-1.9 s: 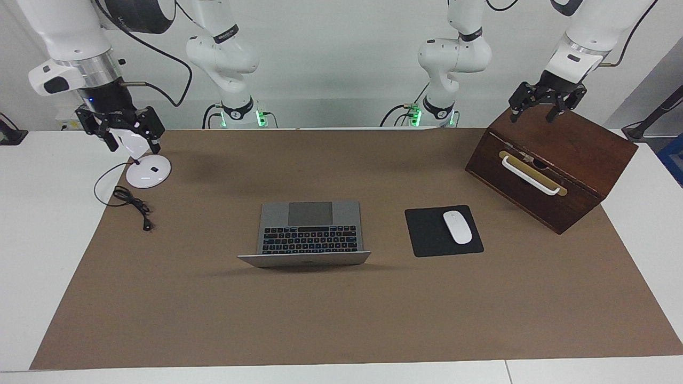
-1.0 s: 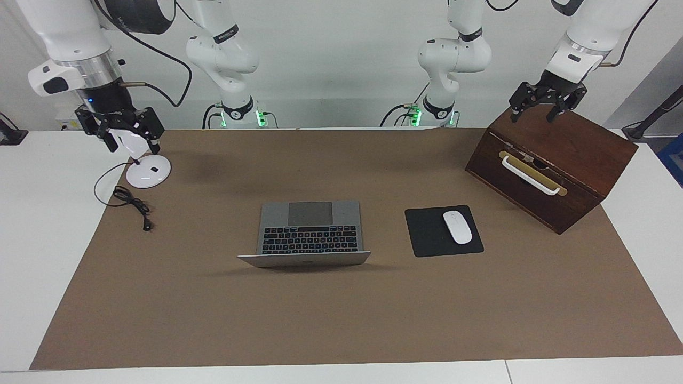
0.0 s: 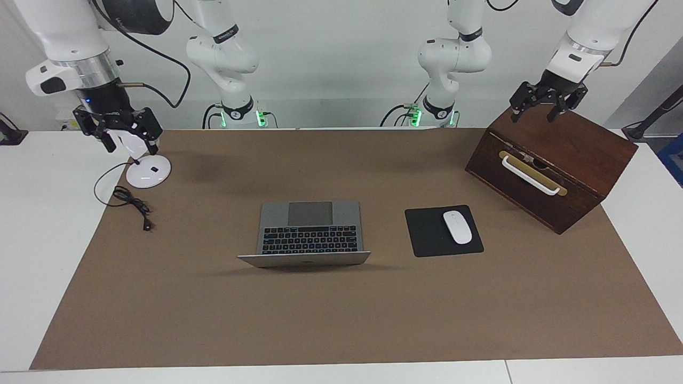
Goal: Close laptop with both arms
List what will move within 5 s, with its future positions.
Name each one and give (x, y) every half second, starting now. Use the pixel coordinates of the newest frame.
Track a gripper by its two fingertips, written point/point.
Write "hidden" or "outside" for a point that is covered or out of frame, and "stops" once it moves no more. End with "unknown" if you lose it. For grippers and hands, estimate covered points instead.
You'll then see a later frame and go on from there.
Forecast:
robot's left gripper: (516, 119)/(549, 119) (524, 123)/(536, 123) (532, 125)/(532, 125) (532, 138)/(532, 138) (501, 164)/(502, 164) (462, 180)/(462, 180) (431, 199)/(431, 199) (405, 208)/(405, 208) (374, 207)/(375, 207) (356, 214)/(356, 214) (351, 215)/(352, 215)
robot's right gripper: (114, 150)/(153, 153) (114, 151)/(153, 154) (114, 152)/(153, 155) (113, 152)/(152, 155) (112, 152)/(150, 155) (103, 171)/(127, 173) (105, 196)/(106, 196) (85, 233)/(85, 233) (135, 294)/(135, 294) (260, 290)/(260, 290) (295, 310)/(295, 310)

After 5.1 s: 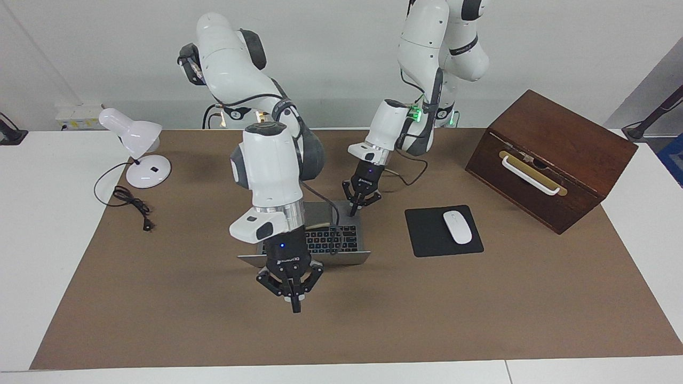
robot's right gripper: (296, 310)/(296, 310) (310, 298)/(310, 297) (313, 281)/(313, 281) (315, 260)/(315, 260) (313, 237)/(314, 237) (305, 221)/(305, 221) (294, 207)/(294, 207) (291, 204)/(292, 204) (290, 204)/(291, 204) (259, 200)/(259, 200) (180, 209)/(180, 209)

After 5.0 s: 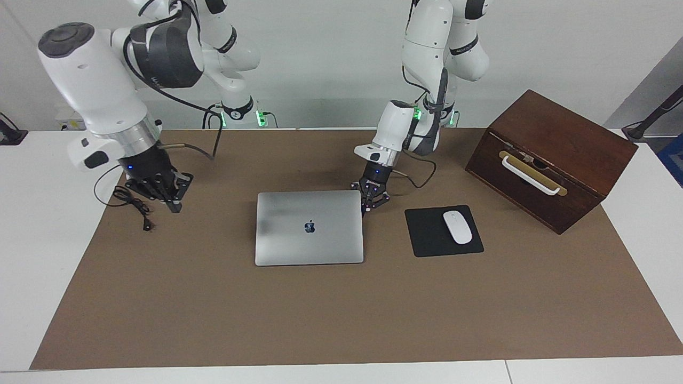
robot's left gripper: (361, 217)/(361, 217) (363, 208)/(363, 208) (368, 196)/(368, 196) (387, 186)/(388, 186) (427, 168)/(427, 168) (476, 155)/(477, 155) (516, 146)/(525, 147) (518, 138)/(551, 141) (532, 136)/(566, 137) (533, 144)/(568, 144) (528, 148)/(563, 147)
robot's right gripper: (175, 210)/(175, 210) (139, 216)/(165, 215) (128, 211)/(172, 210) (128, 211)/(172, 210) (130, 210)/(174, 209) (132, 205)/(174, 205) (131, 177)/(174, 178) (142, 162)/(183, 163) (143, 149)/(184, 151) (151, 148)/(193, 148) (139, 145)/(180, 144)

